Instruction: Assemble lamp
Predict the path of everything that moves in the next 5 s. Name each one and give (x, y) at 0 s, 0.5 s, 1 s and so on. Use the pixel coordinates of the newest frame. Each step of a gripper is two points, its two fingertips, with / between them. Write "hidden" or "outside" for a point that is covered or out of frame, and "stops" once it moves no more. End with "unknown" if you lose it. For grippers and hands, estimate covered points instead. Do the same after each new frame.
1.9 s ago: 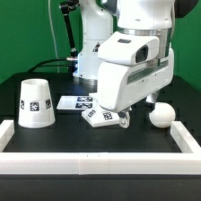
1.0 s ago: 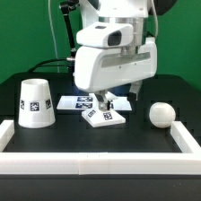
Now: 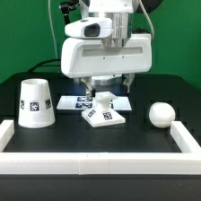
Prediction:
white lamp base: (103, 111) (103, 111) (103, 111) (103, 111) (103, 111) (103, 112) (103, 113) (108, 119) (114, 124) (123, 129) (144, 136)
gripper: (93, 97)/(121, 94) (93, 93)/(121, 90) (89, 95)/(115, 91) (88, 97)/(114, 93) (90, 101)/(115, 97) (92, 101)/(112, 98) (93, 101)/(112, 98) (99, 108)/(119, 105) (101, 116)/(124, 112) (107, 117)/(133, 115) (129, 124)/(156, 123)

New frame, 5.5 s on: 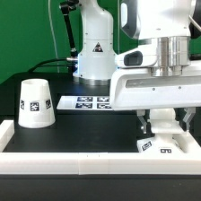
gripper: (151, 132)/(180, 130) (148, 132)/(184, 130) (144, 121)/(181, 120) (141, 106)/(176, 105) (145, 106)/(179, 104) (147, 109)/(179, 107) (144, 110)/(175, 109) (142, 105)/(173, 104) (145, 103)/(176, 101) (143, 103)/(173, 102) (146, 109)/(177, 109)

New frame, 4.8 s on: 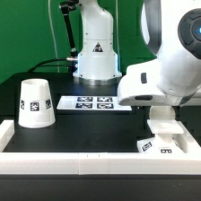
white light bulb: (162, 115) (162, 115) (162, 115) (157, 107) (152, 99) (149, 96) (148, 86) (146, 81) (148, 78) (152, 77) (157, 81)
gripper: (145, 107)/(175, 106) (147, 115)/(177, 114) (147, 119)/(175, 118) (148, 119)/(172, 119) (140, 110)/(164, 107) (134, 100)/(160, 96) (133, 94)/(160, 89) (132, 84)/(161, 80) (130, 82)/(161, 80) (135, 75)/(167, 73) (146, 77)/(176, 77)

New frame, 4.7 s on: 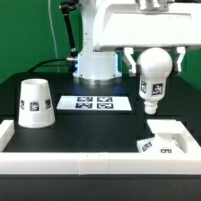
white light bulb: (154, 77) (159, 83) (164, 89) (166, 94) (166, 98) (164, 100) stops
gripper: (140, 75)/(171, 74) (146, 78)/(176, 78) (152, 86)/(181, 85) (155, 90)/(184, 89) (154, 98)/(182, 96) (150, 98)/(184, 97) (149, 95)/(183, 93) (149, 87)/(183, 85) (149, 93)/(182, 87) (148, 98)/(181, 92) (151, 98)/(179, 93)

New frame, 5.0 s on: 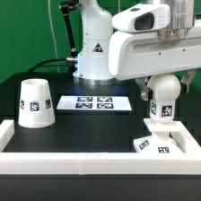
gripper: (151, 98)/(179, 93) (151, 96)/(183, 94) (151, 93)/(181, 98) (155, 92)/(180, 100) (144, 93)/(182, 96) (141, 97)/(179, 95) (147, 98)/(180, 92) (153, 98)/(175, 91) (161, 100)/(170, 91) (161, 101)/(167, 94) (157, 100)/(172, 94)

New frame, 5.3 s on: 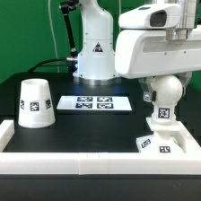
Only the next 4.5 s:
gripper: (152, 99)/(176, 96) (148, 98)/(178, 97) (147, 96)/(179, 98) (151, 94)/(179, 100) (156, 94)/(178, 103) (157, 96)/(190, 103) (153, 99)/(192, 100) (151, 101)/(189, 98) (155, 100)/(184, 94) (162, 102)/(175, 95)

